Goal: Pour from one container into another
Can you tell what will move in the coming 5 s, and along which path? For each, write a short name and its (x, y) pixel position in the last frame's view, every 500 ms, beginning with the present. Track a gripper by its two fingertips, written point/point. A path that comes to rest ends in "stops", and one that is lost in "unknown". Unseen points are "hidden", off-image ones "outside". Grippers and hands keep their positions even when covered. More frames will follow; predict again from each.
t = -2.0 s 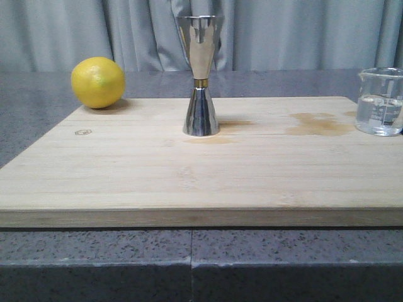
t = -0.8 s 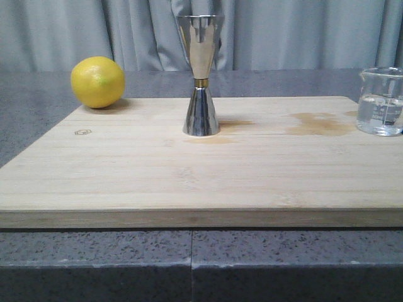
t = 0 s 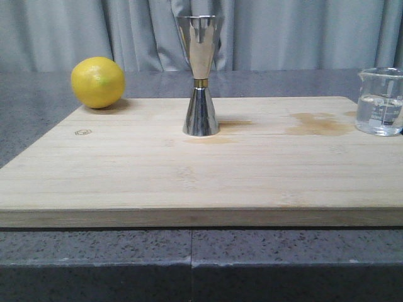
robot's left gripper: outside outside outside outside outside outside (107, 22)/(124, 20) (155, 69)/(162, 72) (175, 81)/(183, 85) (206, 77)/(215, 82) (216, 82)/(225, 88)

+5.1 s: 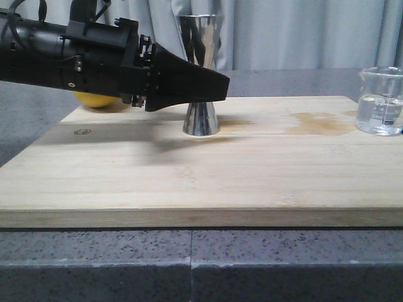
robot's right gripper: outside outside outside outside outside (394, 14)/outside (372, 54)/outside (348, 97)/(402, 93) (341, 106)/(393, 102) (349, 104)/(383, 100) (348, 106)/(380, 102)

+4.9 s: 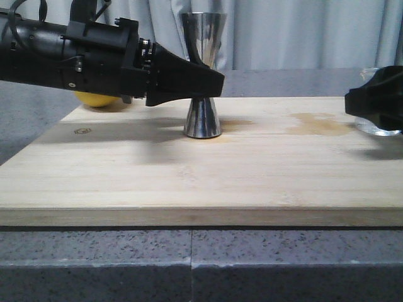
steel double-cone jigger: (203, 75) (203, 75) (211, 68) (219, 61) (227, 55) (227, 56) (232, 64) (231, 63) (229, 60) (227, 59) (228, 62)
small clear glass beaker: (380, 101) (380, 101) (359, 74) (338, 47) (317, 20) (291, 1) (269, 1) hidden hidden hidden hidden
robot's left gripper: (218, 83)/(221, 85) (218, 83)/(221, 85) (218, 83)/(221, 85) (218, 83)/(221, 85) (242, 61)/(246, 63) (241, 63)/(245, 64) (247, 72)/(250, 74) (246, 72)/(249, 74) (243, 68)/(248, 70) (243, 67)/(248, 69) (245, 70)/(249, 72)
robot's right gripper: (348, 106)/(380, 102) (347, 106)/(380, 102) (331, 94)/(362, 89) (310, 65)/(338, 58) (288, 30)/(314, 19) (261, 2)/outside (248, 9)/outside (254, 13)/outside (253, 15)/outside stops

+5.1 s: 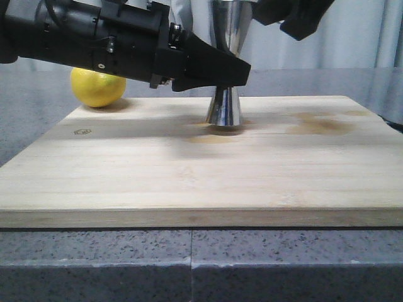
robot's right gripper: (256, 15)/outside (254, 10)/outside (248, 5)/outside (249, 3)/outside (250, 2)/outside (251, 1)/outside (256, 2)/outside (257, 2)/outside (258, 1)/outside outside outside

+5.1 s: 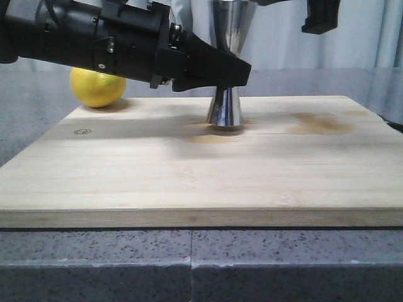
steel double-cone jigger: (229, 63) (229, 63) (229, 63) (229, 63) (229, 63) (229, 63) (230, 63) (225, 59) (208, 48) (205, 55) (205, 63)
robot's left gripper: (245, 71)/(249, 73) (245, 71)/(249, 73) (245, 71)/(249, 73) (245, 71)/(249, 73) (245, 71)/(249, 73) (245, 71)/(249, 73) (245, 71)/(249, 73) (246, 67)/(250, 69) (220, 54)/(223, 55) (220, 53)/(223, 55) (221, 77)/(224, 80)
robot's right gripper: outside outside outside (324, 30)/(349, 20) (317, 82)/(336, 75) (304, 102)/(321, 95) (303, 95)/(328, 84) (318, 21)/(347, 7) (321, 16)/(351, 1) (324, 19)/(354, 4) (324, 19)/(354, 4)

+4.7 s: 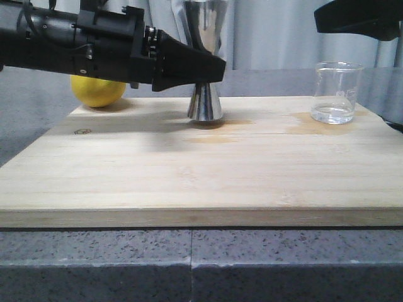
steel double-cone jigger: (205, 60) (205, 66) (205, 71) stops
robot's left gripper: (221, 67)/(223, 69) (221, 77)/(224, 80) (219, 74)/(226, 79) (205, 66)/(212, 71) (143, 43)/(151, 51) outside outside stops
robot's right gripper: (324, 19)/(354, 4) (324, 19)/(354, 4) (325, 19)/(355, 4) outside outside outside outside stops

